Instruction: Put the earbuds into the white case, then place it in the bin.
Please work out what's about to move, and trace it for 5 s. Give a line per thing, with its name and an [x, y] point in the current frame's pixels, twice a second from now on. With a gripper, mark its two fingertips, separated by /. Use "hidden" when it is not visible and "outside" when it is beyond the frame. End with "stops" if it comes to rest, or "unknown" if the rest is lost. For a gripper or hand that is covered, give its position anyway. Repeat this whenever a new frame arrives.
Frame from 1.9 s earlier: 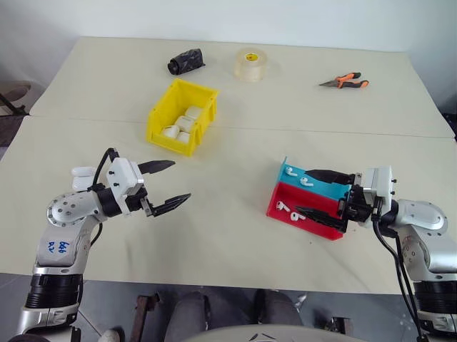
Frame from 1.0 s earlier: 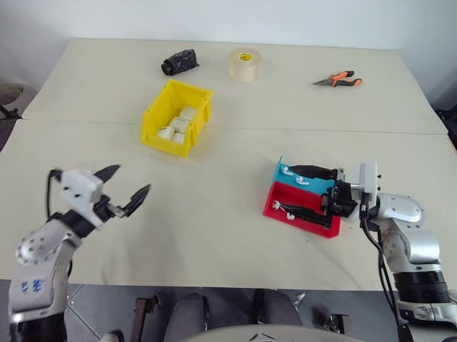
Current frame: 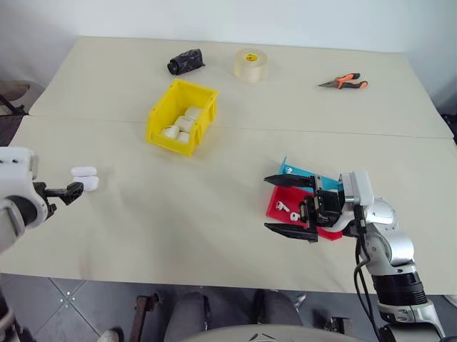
white earbud charging case: [84, 179] [81, 182] [84, 181] [90, 180] [138, 175] [176, 181] [209, 192] [243, 202] stops
left gripper: [44, 185]/[83, 185] [87, 184]/[104, 191] [92, 181]/[106, 186] [96, 181]/[109, 185] [138, 166]/[156, 184] [177, 169]/[192, 194] [213, 177]/[223, 207] [249, 186]/[254, 220] stops
right gripper: [264, 180]/[264, 224] [265, 184]/[266, 229] [261, 177]/[259, 222] [260, 171]/[256, 216] [276, 171]/[272, 214] [285, 180]/[279, 219] [291, 191]/[283, 227] [298, 202]/[286, 234] [297, 202]/[285, 232] [296, 202]/[286, 232] [296, 205]/[288, 229]

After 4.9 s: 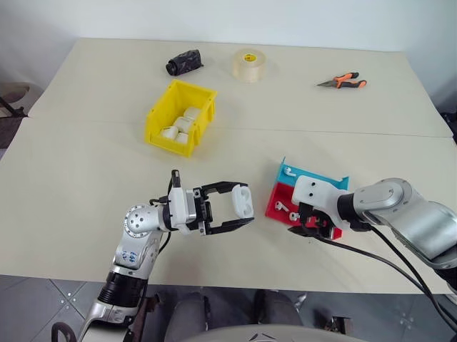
white earbud charging case: [243, 202] [243, 202] [243, 201] [243, 201] [243, 201] [250, 193] [255, 186] [256, 182] [257, 182] [259, 183] [245, 193]
white earbud: [296, 217] [296, 217] [296, 217] [294, 218] [296, 216] [287, 176] [274, 158] [263, 168] [262, 170] [264, 176] [248, 186]
left gripper: [248, 185]/[254, 218] [248, 185]/[255, 218] [248, 185]/[255, 218] [248, 185]/[255, 217] [248, 185]/[256, 217] [257, 177]/[263, 211] [262, 171]/[268, 205] [262, 168]/[269, 201] [263, 169]/[269, 201] [267, 171]/[271, 203] [252, 179]/[257, 211]
right gripper: [296, 204]/[288, 229] [296, 208]/[290, 227] [295, 210]/[288, 225] [292, 213]/[287, 222] [293, 212]/[291, 220] [285, 169]/[281, 178] [272, 150]/[267, 158] [261, 159]/[255, 167] [263, 156]/[254, 171] [273, 145]/[256, 180] [334, 179]/[316, 210]

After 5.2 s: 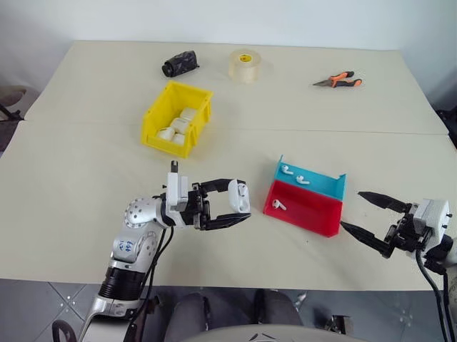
white earbud charging case: [239, 197] [243, 199] [251, 199] [251, 199] [251, 197] [250, 193] [250, 189] [246, 185] [246, 188] stops
white earbud: [242, 190] [245, 192] [253, 193] [253, 192] [253, 191] [253, 187] [253, 182] [248, 179] [248, 182] stops
white earbud: [302, 180] [306, 182] [302, 180] [301, 179] [301, 177] [294, 169] [287, 162] [283, 157] stops
left gripper: [246, 182]/[251, 214] [248, 184]/[255, 216] [256, 185]/[263, 218] [256, 184]/[263, 216] [256, 182]/[264, 215] [256, 179]/[263, 211] [256, 175]/[263, 206] [252, 172]/[258, 202] [251, 175]/[258, 206] stops
right gripper: [358, 193]/[340, 222] [327, 157]/[314, 187] [310, 160]/[303, 186] [303, 165]/[300, 184] [297, 169]/[296, 181] [301, 169]/[299, 178] [305, 169]/[303, 175] [306, 164]/[301, 175] [286, 160]/[277, 179] [286, 161]/[278, 179] [281, 163]/[278, 175]

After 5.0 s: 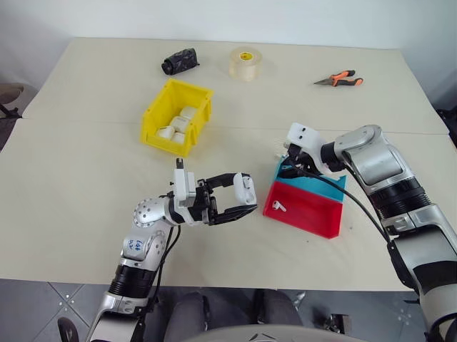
white earbud charging case: [245, 190] [245, 190] [245, 190] [246, 181] [259, 159] [260, 157] [261, 158] [257, 170] [253, 185] [254, 190] [257, 190]
white earbud: [247, 183] [247, 183] [247, 183] [248, 174] [263, 152] [263, 151] [264, 152] hidden hidden hidden hidden
white earbud: [287, 168] [288, 169] [287, 168] [290, 154] [278, 145] [268, 152] [268, 158] hidden hidden hidden hidden
left gripper: [250, 175]/[257, 207] [250, 175]/[257, 206] [250, 175]/[257, 206] [251, 167]/[259, 197] [265, 146]/[273, 176] [266, 145]/[273, 175] [266, 148]/[273, 177] [263, 158]/[268, 188] [260, 171]/[261, 201] [261, 176]/[261, 206] [263, 177]/[264, 205]
right gripper: [281, 163]/[278, 175] [283, 165]/[280, 176] [283, 166]/[281, 174] [289, 151]/[287, 158] [276, 141]/[273, 149] [268, 148]/[264, 156] [269, 152]/[264, 161] [277, 160]/[273, 170] [287, 168]/[283, 179] [270, 179]/[268, 184] [249, 188]/[247, 192]

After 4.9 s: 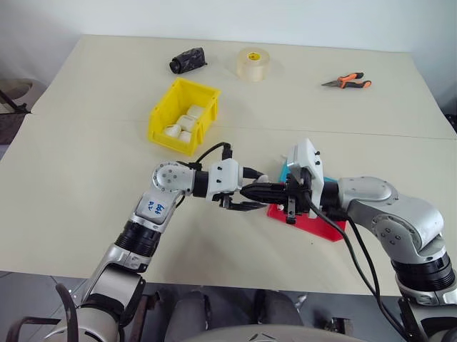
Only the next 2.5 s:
white earbud charging case: [260, 190] [245, 193] [194, 160] [173, 116] [175, 110] [181, 112]
left gripper: [266, 176]/[267, 204] [251, 180]/[252, 209] [193, 148]/[206, 171] [170, 106]/[186, 123] [170, 127]/[185, 153] [161, 162]/[174, 196]
right gripper: [242, 188]/[240, 192] [278, 185]/[276, 189] [307, 168]/[292, 195] [314, 154]/[296, 185] [310, 153]/[293, 184] [305, 158]/[291, 193]

